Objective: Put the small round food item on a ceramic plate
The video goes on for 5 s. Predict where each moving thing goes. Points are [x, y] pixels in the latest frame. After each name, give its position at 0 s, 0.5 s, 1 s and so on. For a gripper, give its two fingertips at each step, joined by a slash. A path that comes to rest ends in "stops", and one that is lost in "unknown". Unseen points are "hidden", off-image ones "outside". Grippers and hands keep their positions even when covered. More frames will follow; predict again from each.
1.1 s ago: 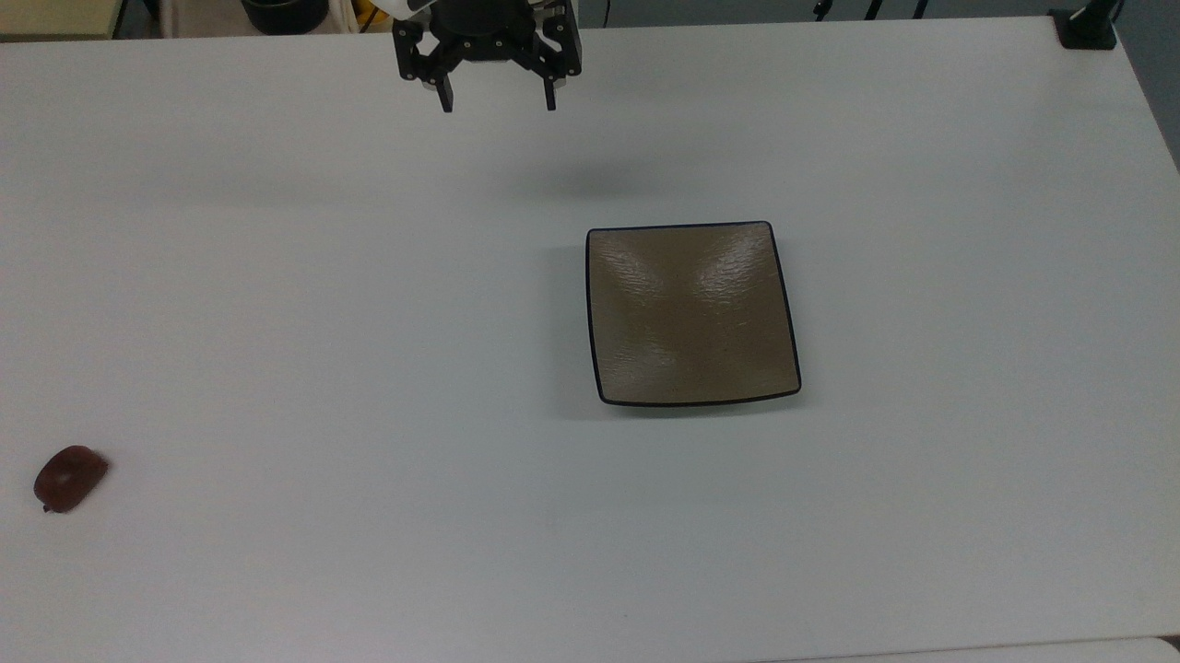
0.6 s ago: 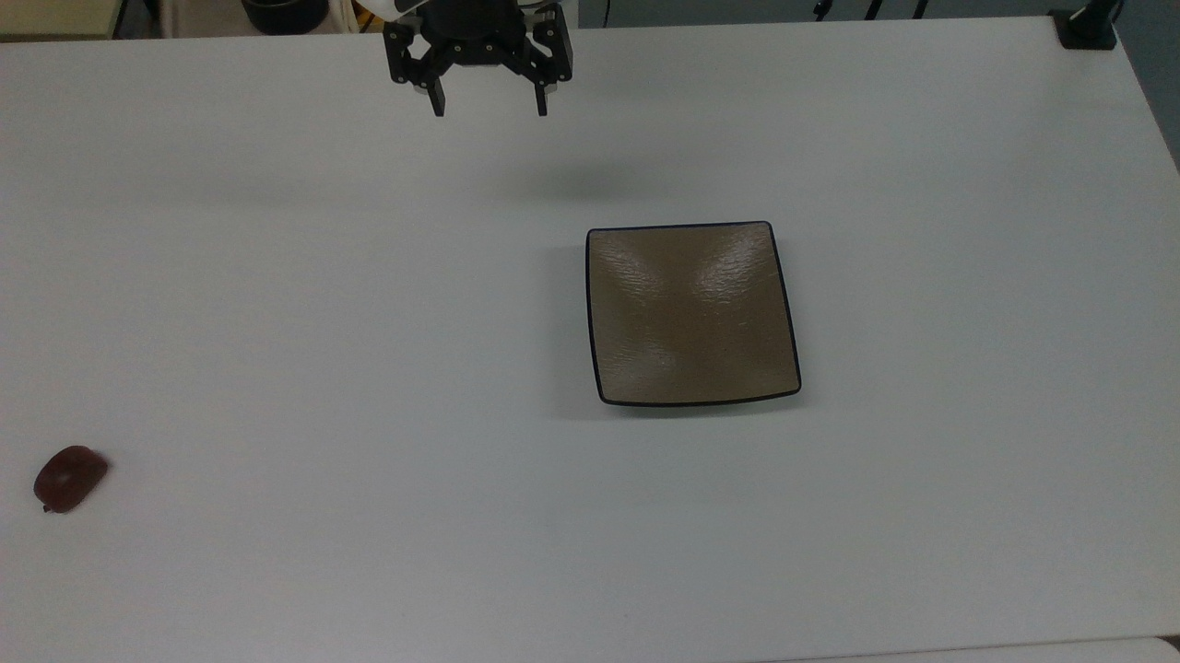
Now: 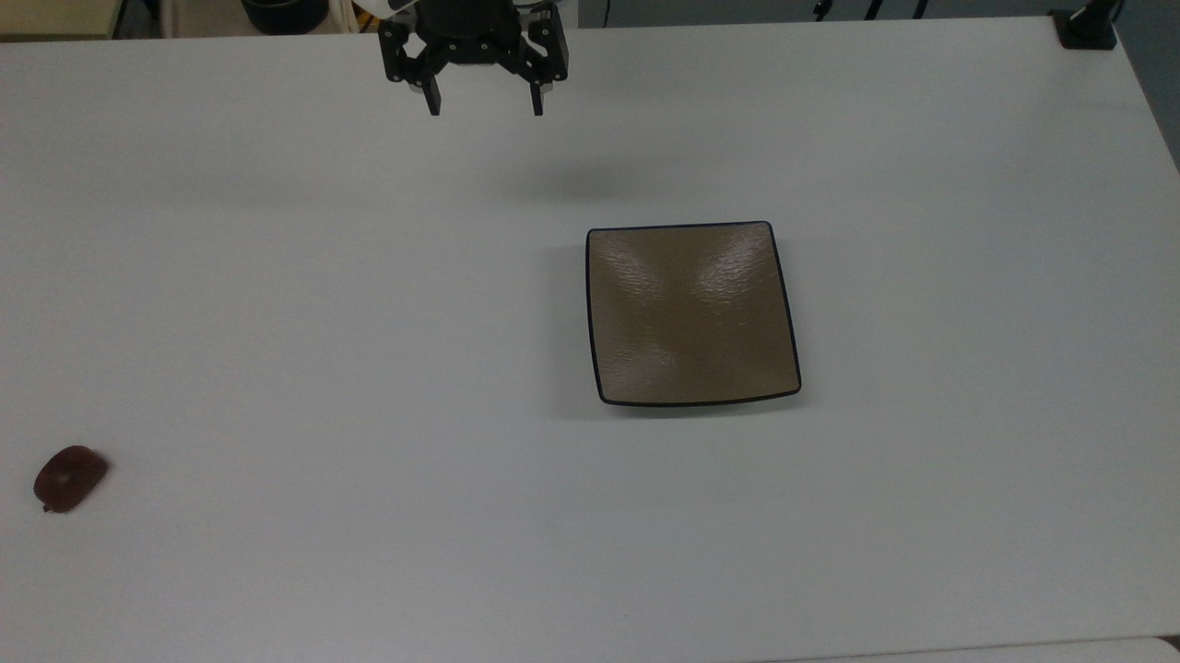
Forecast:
small reddish-brown sausage: [72, 479] [72, 479] [72, 479] [72, 479] [72, 479] [72, 479] [72, 479] [71, 479] [59, 474] [39, 464] [115, 413]
gripper: [440, 109]/[534, 109] [398, 124]/[496, 127] [281, 192]/[375, 209] [195, 291]/[281, 320] [100, 351]/[177, 390] [46, 397]/[113, 439] [50, 431]/[108, 473] [55, 453]/[104, 490] [65, 477]/[76, 485] [43, 471]/[49, 475] [109, 410]/[116, 414]

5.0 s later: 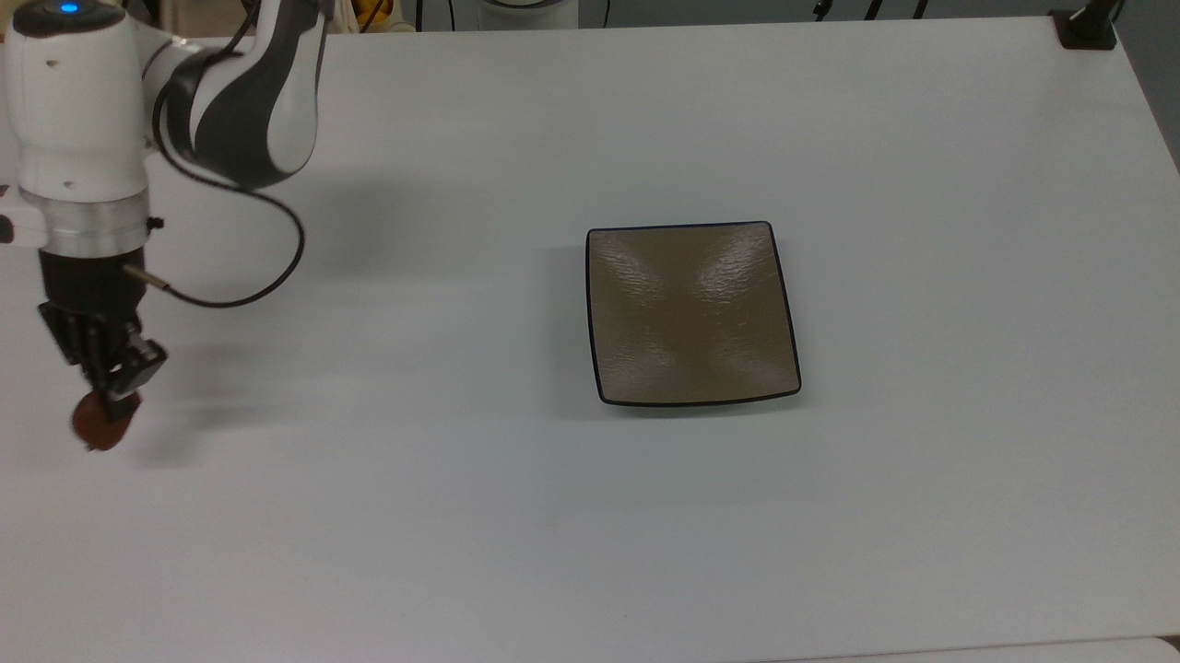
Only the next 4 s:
small reddish-brown sausage: [105, 416] [322, 354] [507, 309] [624, 274] [675, 274] [686, 291] stops
gripper: [101, 414]/[108, 418] [314, 343]/[323, 346] [518, 301]/[527, 302] [622, 267]/[633, 266] [628, 272]/[689, 265] [616, 269]/[700, 259] [605, 228]/[689, 219] [521, 112]/[612, 107] [468, 53]/[564, 53]

